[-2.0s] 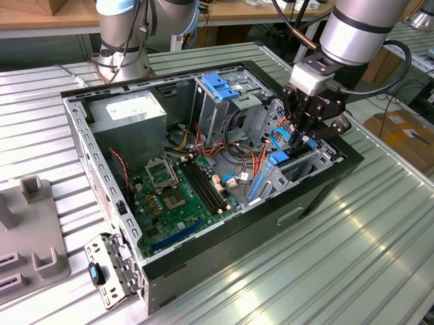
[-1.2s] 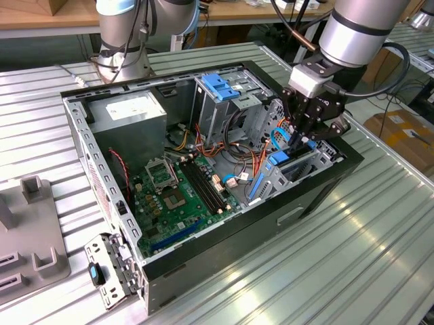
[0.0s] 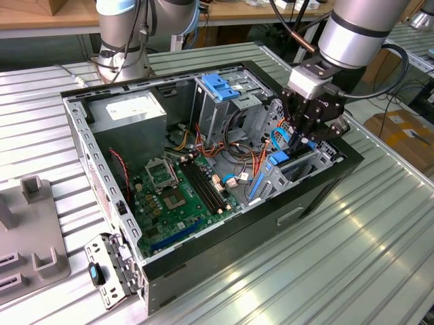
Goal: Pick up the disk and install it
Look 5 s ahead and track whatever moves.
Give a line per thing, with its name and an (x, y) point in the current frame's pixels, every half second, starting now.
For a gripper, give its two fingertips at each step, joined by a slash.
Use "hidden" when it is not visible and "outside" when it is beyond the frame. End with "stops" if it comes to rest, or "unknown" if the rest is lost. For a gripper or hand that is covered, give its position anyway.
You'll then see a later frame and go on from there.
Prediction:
black two-finger gripper: (290, 146)/(294, 150) (290, 146)/(294, 150) (290, 146)/(294, 150) (288, 144)/(297, 152) (285, 141)/(299, 154) (287, 138)/(301, 151) (289, 135)/(303, 148) (292, 134)/(306, 147) stops

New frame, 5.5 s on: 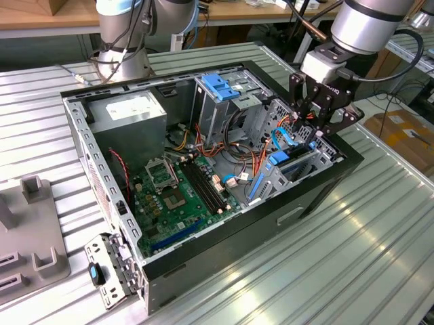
black two-finger gripper: (293, 131)/(307, 144) (294, 130)/(307, 142) (295, 128)/(308, 141) (296, 127)/(309, 139) (298, 126)/(311, 137) (300, 124)/(313, 134) (302, 123)/(315, 133) stops

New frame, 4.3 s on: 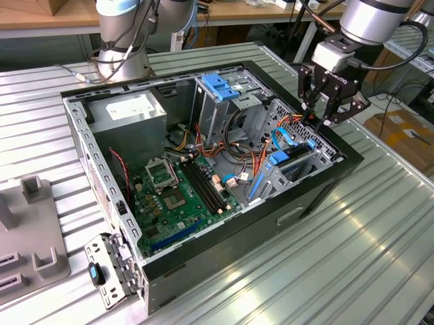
black two-finger gripper: (302, 122)/(315, 132) (302, 121)/(316, 131) (302, 121)/(316, 131) (302, 121)/(317, 130) (303, 121)/(318, 130) (303, 121)/(319, 130) (303, 121)/(320, 129) (304, 120)/(321, 128) (304, 120)/(322, 127) stops

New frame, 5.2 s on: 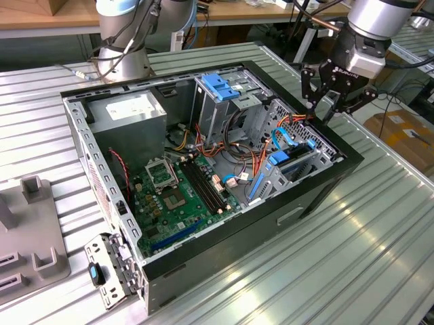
black two-finger gripper: (306, 119)/(324, 125) (306, 119)/(324, 124) (306, 118)/(324, 124) (306, 118)/(324, 123) (306, 117)/(324, 123) (307, 117)/(323, 122) (306, 117)/(323, 122) (306, 116)/(322, 121) (311, 117)/(318, 119) stops

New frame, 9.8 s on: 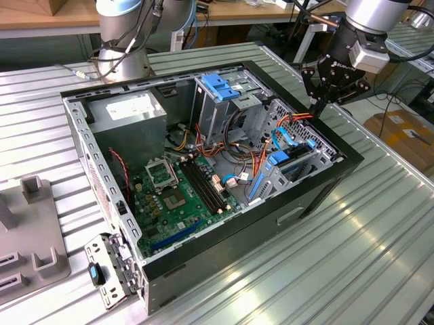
black power connector with orange wires: (315, 116) (315, 116) (315, 115) (315, 114) (315, 114) (315, 114) (313, 115) (308, 117) (305, 118) stops
black two-finger gripper: (312, 116)/(316, 117) (312, 116)/(316, 117) (312, 115)/(316, 116) (313, 113)/(317, 114) (313, 113)/(317, 115) (313, 114)/(317, 115) (311, 114)/(315, 116) (306, 116)/(310, 118) (303, 117)/(307, 119) stops

